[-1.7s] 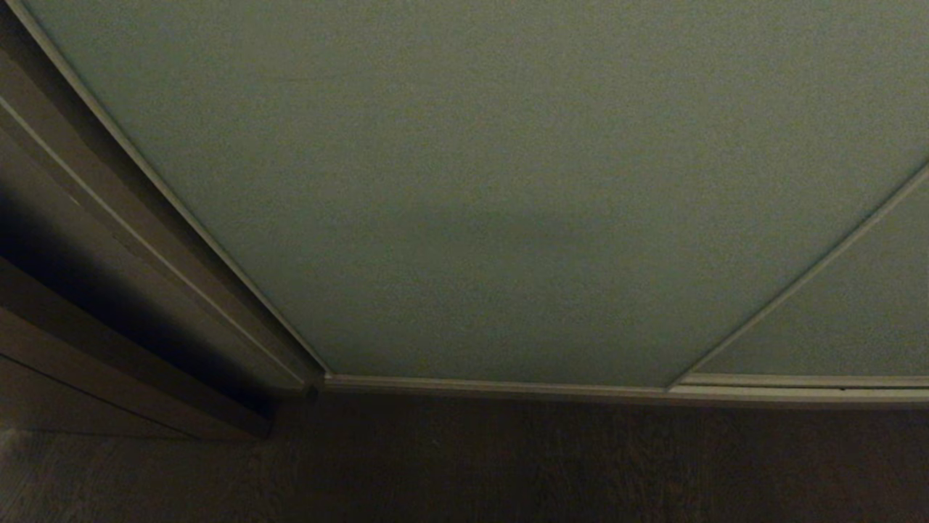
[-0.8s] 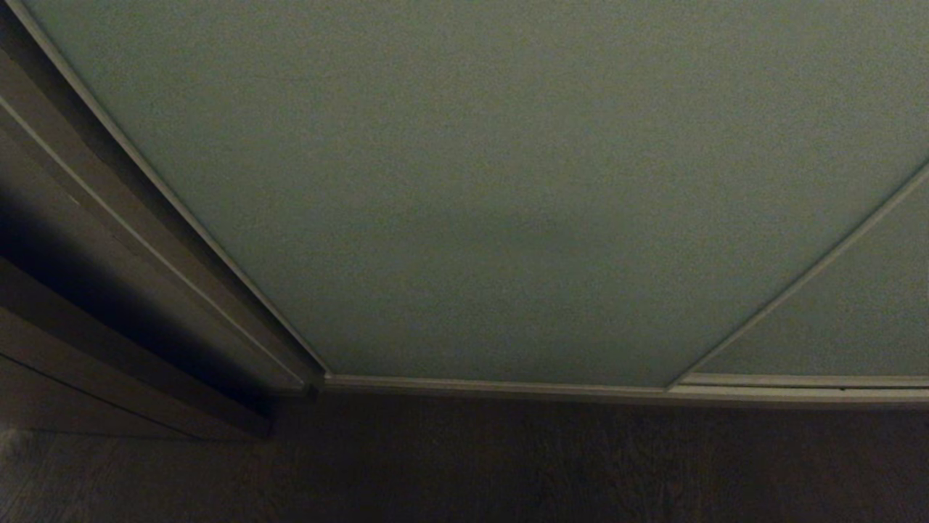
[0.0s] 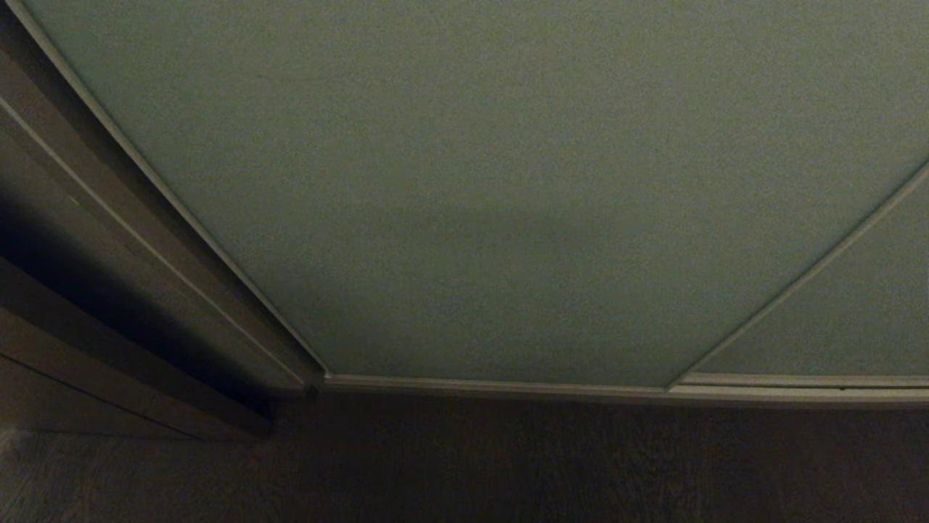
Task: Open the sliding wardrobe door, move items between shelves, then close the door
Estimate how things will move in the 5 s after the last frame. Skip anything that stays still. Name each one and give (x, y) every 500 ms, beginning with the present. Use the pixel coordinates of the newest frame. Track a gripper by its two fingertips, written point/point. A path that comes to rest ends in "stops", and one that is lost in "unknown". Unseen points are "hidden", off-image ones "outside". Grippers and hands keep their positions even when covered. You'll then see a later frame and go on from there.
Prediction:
pale green sliding wardrobe door: (515, 171) (515, 171) (515, 171) (515, 171) (515, 171) (517, 171) (531, 172) (555, 174) (582, 177) (610, 180) (654, 184)
black robot gripper: outside outside outside outside outside (35, 9)/(23, 1) (61, 19)/(48, 5) (122, 32)/(107, 13) (196, 45)/(182, 24) (271, 58)/(257, 34) (373, 73)/(361, 48)

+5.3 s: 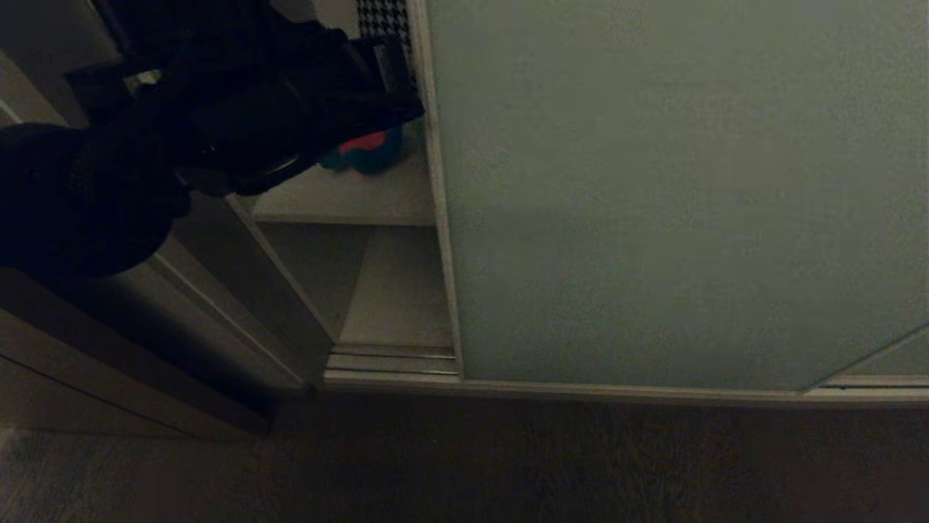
pale green sliding wardrobe door: (681, 187) (724, 196) (762, 209) (790, 225) (810, 243) (824, 262) (832, 278) (835, 286) stops
black robot gripper: (430, 83)/(418, 58) (367, 77)/(353, 58) (208, 173)/(181, 158) (68, 405)/(41, 398) outside outside outside (146, 145)/(128, 135) (319, 155)/(300, 141) (353, 153)/(314, 121) (364, 156)/(305, 115)

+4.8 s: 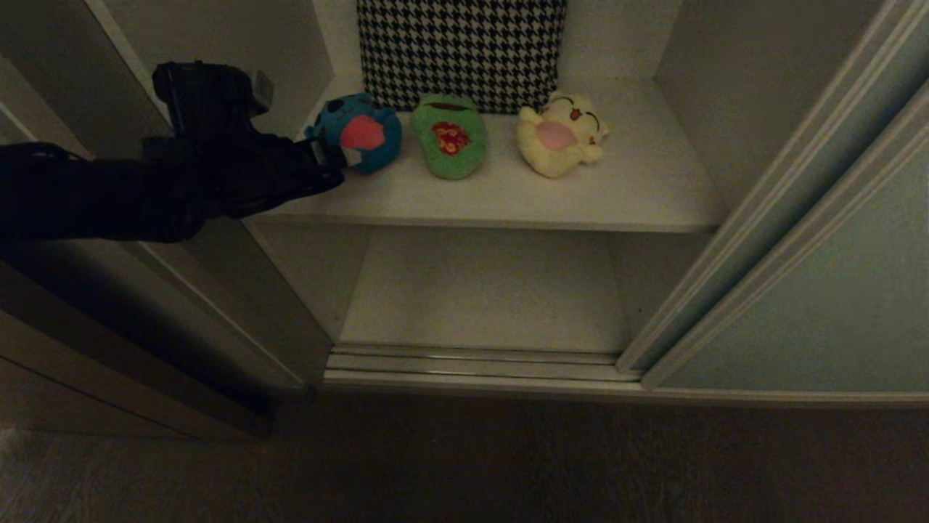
blue plush bear with pink belly: (356, 134) (356, 134) (356, 134) (356, 134) (356, 133) (358, 129) (361, 125) (361, 115) (360, 106) (345, 87) (285, 76)
black robot gripper: (361, 155)/(308, 116) (367, 157)/(301, 114) (371, 137)/(300, 97) (378, 136)/(308, 100) (387, 144)/(319, 110) (393, 145)/(332, 118) (395, 141)/(343, 118) (387, 129)/(343, 109) (378, 117)/(343, 100) (357, 95)/(323, 80) (292, 100)/(258, 80)

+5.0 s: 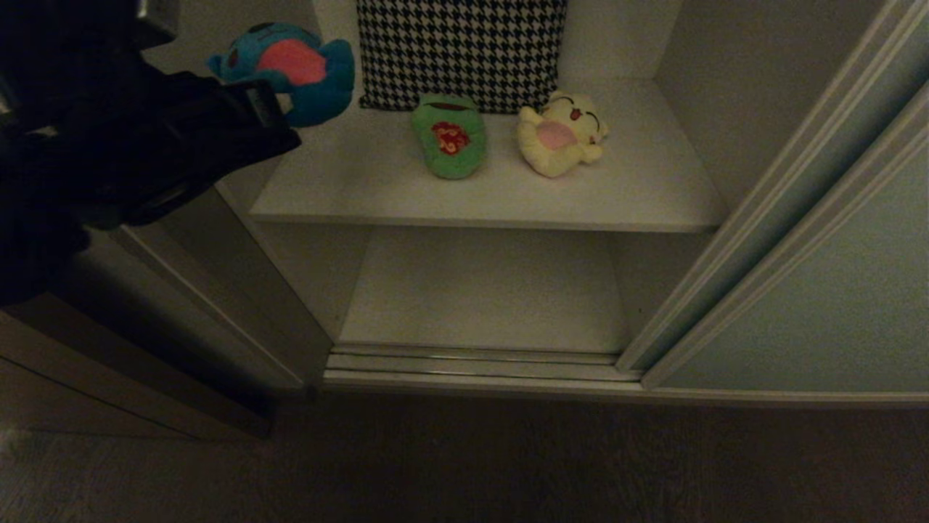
blue plush bear with pink belly: (285, 76) (135, 221) (101, 387) (88, 466) (84, 482) stops
black robot gripper: (292, 100)/(258, 80) (119, 262)/(81, 242) outside outside outside outside outside outside outside outside outside

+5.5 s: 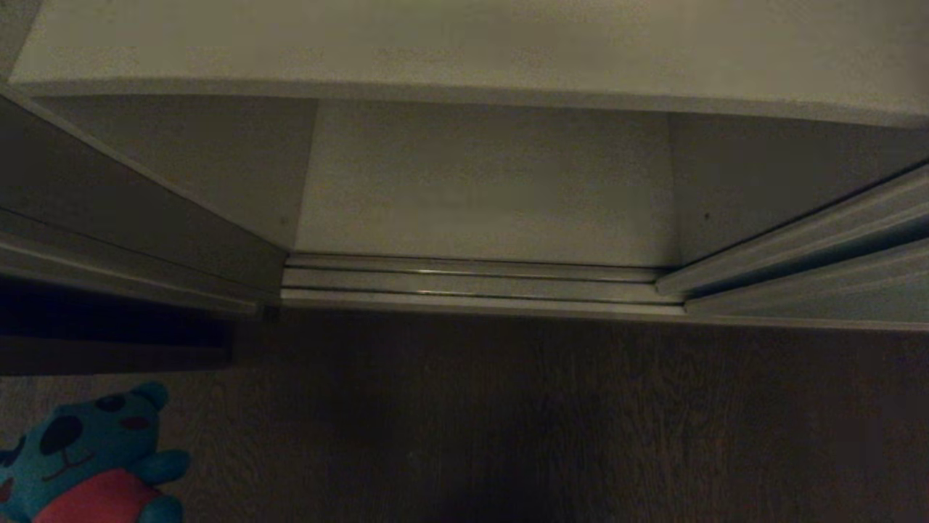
blue plush bear with pink belly: (87, 481) (89, 481) (93, 472) (149, 418) (217, 338) (281, 253) (330, 188) (335, 181) (335, 174) (333, 168) (332, 166)
black robot gripper: outside outside outside (138, 465)/(90, 455) (191, 398)/(147, 386) (270, 296)/(232, 283) (332, 221)/(299, 207) (344, 215)/(310, 202) (348, 210)/(311, 196) (357, 206)/(301, 185) (349, 203)/(285, 179)

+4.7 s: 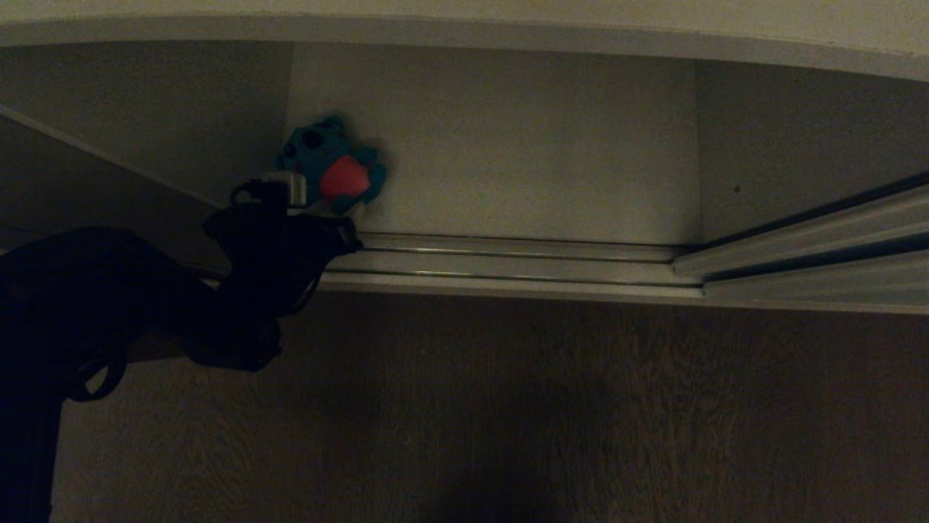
blue plush bear with pink belly: (332, 166) (332, 166) (332, 166) (332, 167) (332, 167) (335, 171) (347, 195) (361, 223) (371, 249) (379, 273) (385, 293)
black robot gripper: (364, 205)/(293, 177) (336, 202)/(277, 180) outside outside outside outside outside outside outside outside outside

